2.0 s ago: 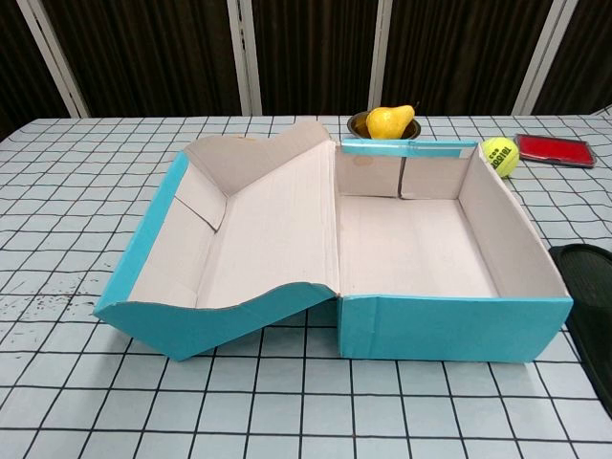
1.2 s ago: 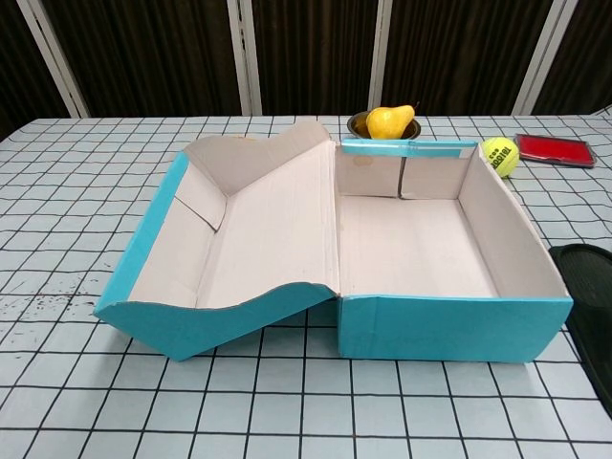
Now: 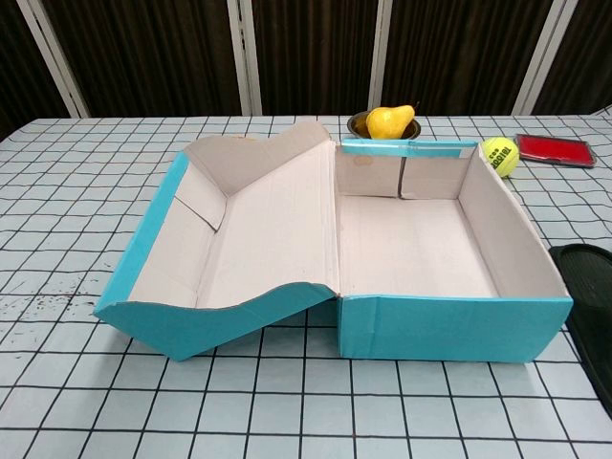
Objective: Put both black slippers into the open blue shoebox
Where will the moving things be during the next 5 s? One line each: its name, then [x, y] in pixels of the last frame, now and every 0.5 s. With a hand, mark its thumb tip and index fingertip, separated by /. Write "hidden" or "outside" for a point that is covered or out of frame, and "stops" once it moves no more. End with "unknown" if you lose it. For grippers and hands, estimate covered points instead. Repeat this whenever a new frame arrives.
black slipper: [600, 320] [600, 320] [600, 319] [600, 320] [600, 320] [601, 321] [602, 323] [608, 292] hidden [570, 103] [463, 85]
robot's right hand: outside outside outside outside outside outside outside outside outside outside [498, 65]

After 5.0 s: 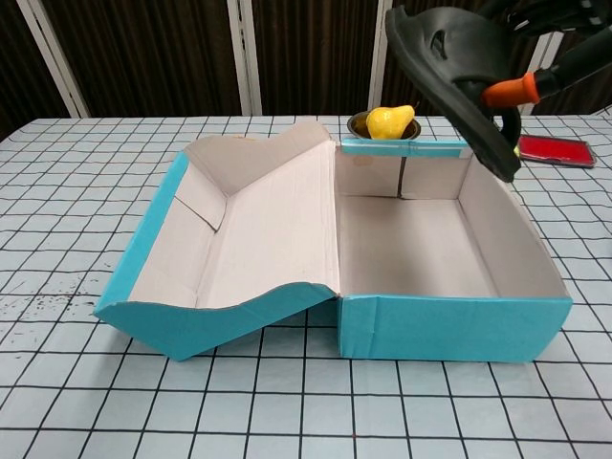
black slipper: [456, 84] [470, 133] [504, 169] [485, 161] [449, 160] [410, 173] [393, 175] [391, 192] [402, 208] [401, 214] [400, 225]
robot hand with orange thumb tip: [484, 98]/[469, 33] [491, 149]/[479, 84] [521, 173]/[503, 118] [498, 155]/[481, 110] [458, 151]/[447, 114] [418, 167]/[416, 129] [398, 168]/[403, 132] [398, 188]/[403, 148] [409, 206]/[411, 164] [407, 215]/[411, 172] [406, 230]/[411, 186]

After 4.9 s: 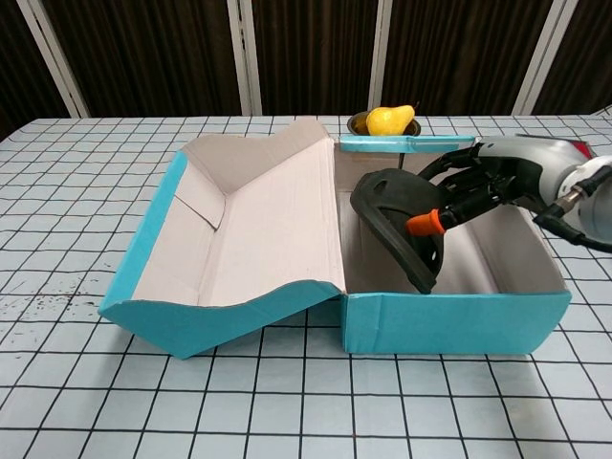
black slipper: [401, 223] [398, 230] [396, 237] [396, 242] [395, 247] [395, 257] [394, 253] [397, 244] [402, 234] stops
open blue shoebox: [338, 242] [338, 242] [338, 243] [338, 245] [335, 252] [331, 262] [330, 259] [335, 252] [347, 241] [351, 236] [351, 236]
robot hand with orange thumb tip: [406, 227]/[411, 184] [406, 240]/[411, 194] [405, 256]/[411, 205] [406, 271]/[412, 215] [408, 281]/[411, 220] [411, 288]/[408, 222] [408, 276]/[404, 211] [412, 265]/[411, 204] [416, 256]/[421, 198] [416, 264]/[418, 192] [427, 262]/[424, 181]

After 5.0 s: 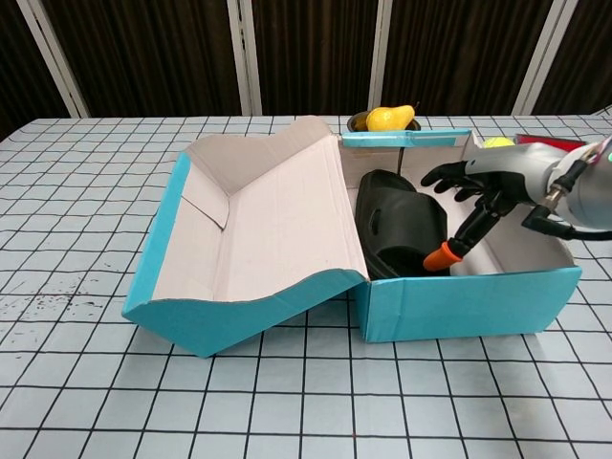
robot hand with orange thumb tip: [425, 265]/[422, 184] [461, 224]/[451, 137] outside outside outside outside outside outside outside outside outside

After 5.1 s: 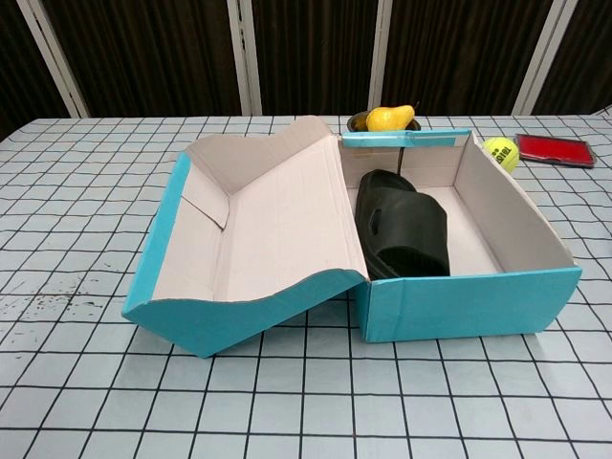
black slipper: hidden hidden hidden hidden hidden hidden [604, 53] [521, 107] [486, 130] [473, 131] [473, 149]
robot hand with orange thumb tip: outside outside outside outside outside outside outside [536, 77]/[517, 39] [502, 102]/[488, 63] [492, 107]/[480, 68] [492, 126]/[479, 88]

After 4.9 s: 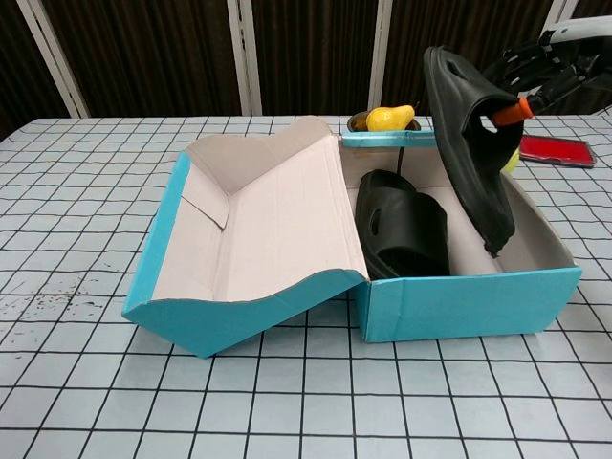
black slipper: [473, 143] [472, 170] [467, 192] [472, 202] [476, 202] [476, 203] [473, 207] stops
open blue shoebox: [351, 236] [351, 236] [351, 236] [358, 233] stops
robot hand with orange thumb tip: [493, 120]/[480, 82] [488, 148]/[476, 110] [486, 168]/[471, 131] [490, 196]/[475, 148] [494, 203]/[478, 151] [494, 206]/[477, 153] [493, 210]/[475, 155] [495, 212]/[471, 153] [506, 211]/[470, 151] [532, 195]/[486, 135] [535, 120]/[514, 88]

